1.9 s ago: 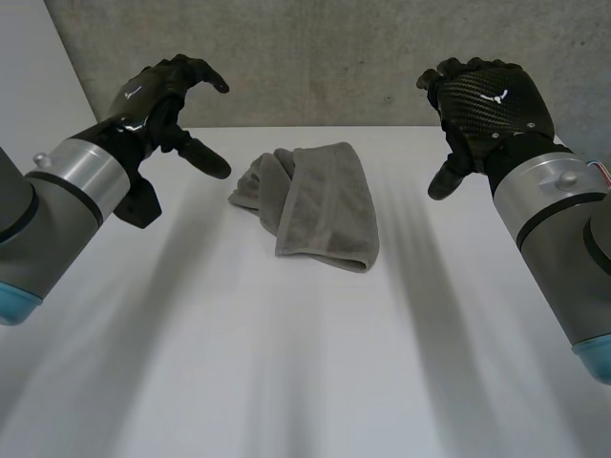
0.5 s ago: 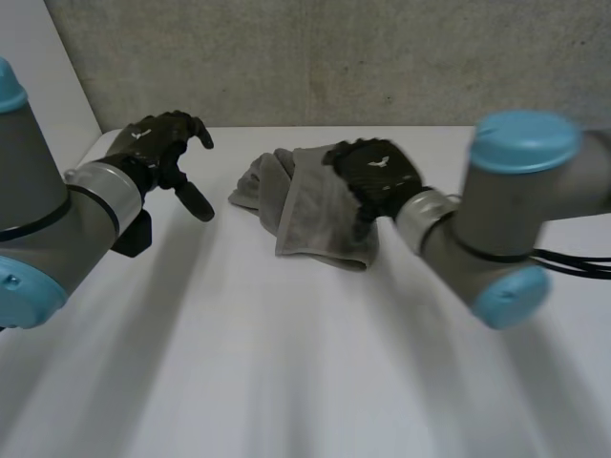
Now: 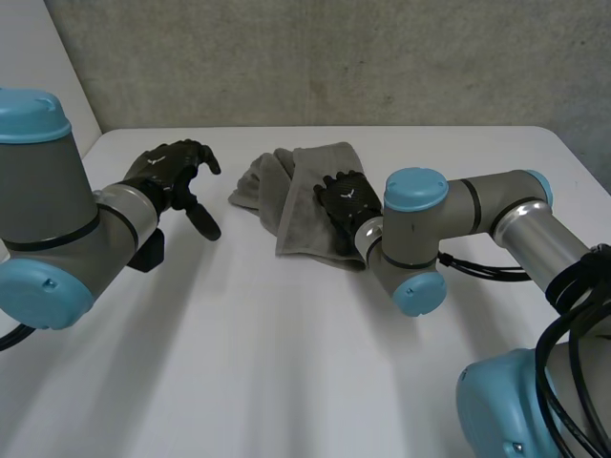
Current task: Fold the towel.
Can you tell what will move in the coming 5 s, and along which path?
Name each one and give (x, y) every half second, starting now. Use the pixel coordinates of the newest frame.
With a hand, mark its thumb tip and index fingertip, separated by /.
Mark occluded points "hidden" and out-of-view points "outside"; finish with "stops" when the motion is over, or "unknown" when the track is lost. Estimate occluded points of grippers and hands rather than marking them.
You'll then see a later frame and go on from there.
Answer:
gray towel: (311, 204) (307, 200) (318, 210) (329, 220) (342, 213) (355, 207) (339, 235) (316, 273) (302, 296) stops
left robot hand: (216, 236)/(218, 172) (216, 236)/(218, 172) (251, 270)/(259, 200) (285, 303)/(300, 229) (272, 262)/(284, 213) (259, 220)/(268, 197) (240, 244)/(250, 225) (219, 283)/(233, 265) (207, 307)/(221, 289) (208, 309)/(221, 292) (208, 313)/(222, 296)
right robot hand: (342, 247)/(317, 191) (346, 263)/(313, 213) (351, 237)/(333, 193) (357, 211)/(353, 174) (379, 193)/(369, 154) (400, 175)/(385, 134) (412, 224)/(379, 167) (422, 289)/(368, 213) (429, 377)/(349, 310) (416, 395)/(351, 343) (419, 388)/(356, 341)

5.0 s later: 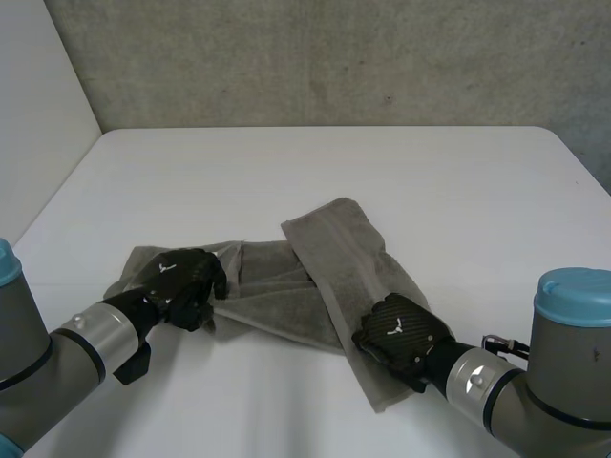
gray towel: (302, 297) (302, 298) (303, 299) (303, 299) (303, 299) (303, 299) (296, 286) (306, 286) (310, 284) (307, 282) (303, 277)
left robot hand: (208, 313)/(222, 296) (209, 315)/(222, 298) (209, 316)/(223, 300) (210, 317)/(223, 301) (210, 318)/(223, 302) (212, 321)/(224, 305) (212, 321)/(224, 305) (209, 313)/(222, 297) (201, 300)/(214, 284) (192, 287)/(203, 272) (184, 281)/(194, 265)
right robot hand: (419, 388)/(356, 341) (413, 404)/(339, 353) (410, 413)/(330, 359) (412, 409)/(334, 356) (412, 413)/(335, 360) (411, 412)/(337, 361) (379, 355)/(352, 331) (436, 327)/(402, 270) (472, 326)/(421, 250) (471, 359)/(405, 287) (451, 325)/(423, 300)

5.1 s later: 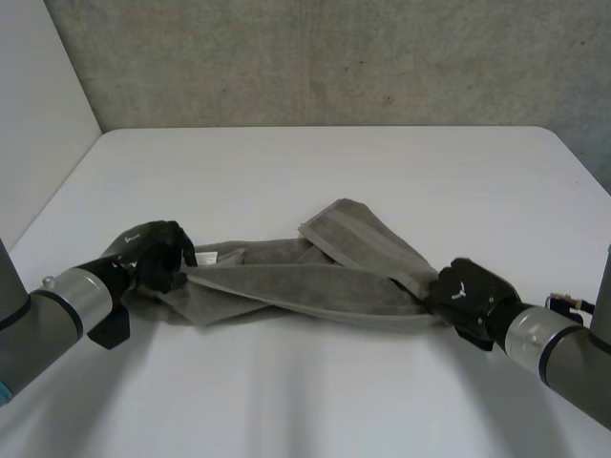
gray towel: (302, 276) (237, 103) (277, 170) (278, 226) (288, 235) (289, 231) (289, 229) (290, 235) stops
left robot hand: (182, 280)/(192, 263) outside (136, 169)/(145, 156) (166, 268)/(180, 254) (186, 280)/(194, 250) (192, 272)/(197, 240) (155, 252)/(158, 240) (169, 267)/(176, 256) (175, 275)/(182, 260) (178, 264)/(185, 248) (195, 279)/(206, 255)
right robot hand: (446, 315)/(428, 302) outside (411, 157)/(396, 135) (436, 256)/(419, 235) (454, 270)/(439, 251) (464, 268)/(449, 248) (475, 260)/(461, 242) (473, 263)/(459, 244) stops

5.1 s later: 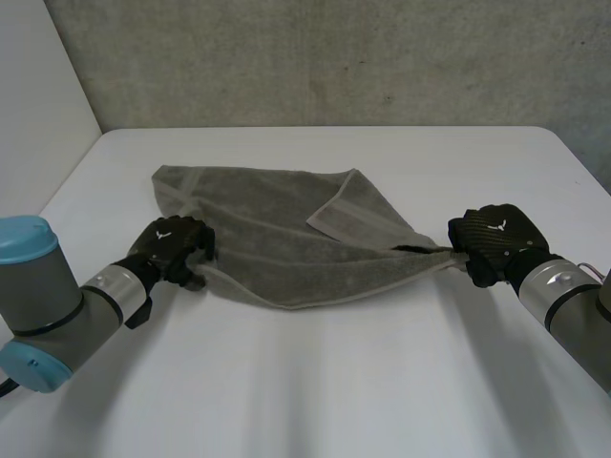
gray towel: (290, 235) (292, 230) (291, 124) (280, 179) (288, 194) (297, 209) (304, 222) (304, 230) (305, 238) (302, 214) (295, 168)
left robot hand: (200, 283)/(211, 258) (190, 258)/(199, 240) (74, 40)/(83, 14) (126, 99)/(136, 80) (135, 161)/(142, 134) (143, 223)/(148, 188) (148, 268)/(151, 229) (137, 249)/(142, 217) (126, 229)/(133, 205) (118, 197)/(126, 178) (113, 155)/(121, 141)
right robot hand: (470, 267)/(456, 248) (473, 259)/(459, 239) (523, 14)/(511, 0) (451, 65)/(430, 27) (460, 136)/(442, 104) (470, 207)/(453, 181) (481, 261)/(465, 240) (496, 248)/(476, 226) (511, 235)/(487, 212) (504, 211)/(483, 189) (484, 179)/(467, 158)

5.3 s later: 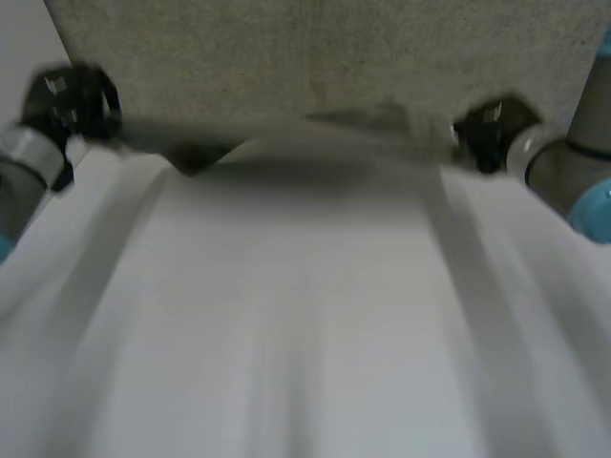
gray towel: (291, 140) (302, 175) (313, 211) (320, 232) (318, 230) (317, 227) (317, 228) (324, 242) (328, 248) (325, 232) (325, 239)
left robot hand: (110, 131)/(117, 118) (119, 180)/(126, 168) (127, 230)/(134, 218) (133, 260)/(139, 248) (132, 245)/(138, 234) (133, 242)/(137, 232) (130, 243)/(135, 231) (123, 237)/(131, 222) (144, 224)/(154, 204) (166, 199)/(177, 180) (186, 216)/(202, 162)
right robot hand: (472, 159)/(458, 139) (475, 216)/(452, 176) (479, 272)/(445, 213) (482, 313)/(439, 244) (481, 332)/(436, 268) (481, 308)/(448, 259) (481, 275)/(462, 251) (512, 272)/(488, 250) (513, 217)/(490, 193) (472, 196)/(458, 171) (471, 195)/(451, 129)

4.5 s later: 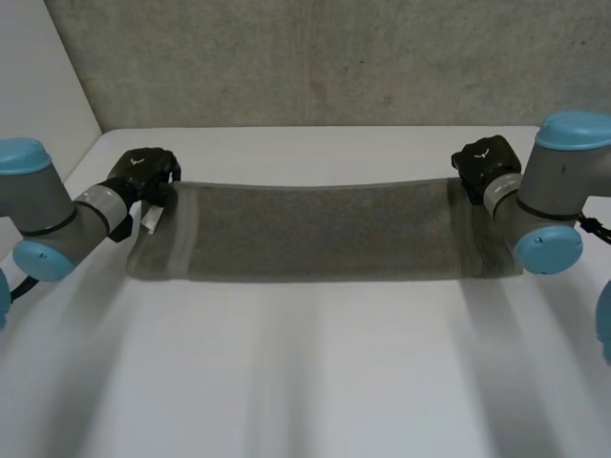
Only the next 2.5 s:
left robot hand: (166, 199)/(177, 180) (186, 216)/(202, 162) (183, 235)/(194, 180) (179, 255)/(186, 199) (173, 257)/(176, 200) (168, 257)/(170, 198)
right robot hand: (472, 196)/(458, 171) (471, 195)/(451, 129) (484, 235)/(461, 175) (497, 276)/(471, 222) (507, 266)/(488, 227) (513, 253)/(499, 223)

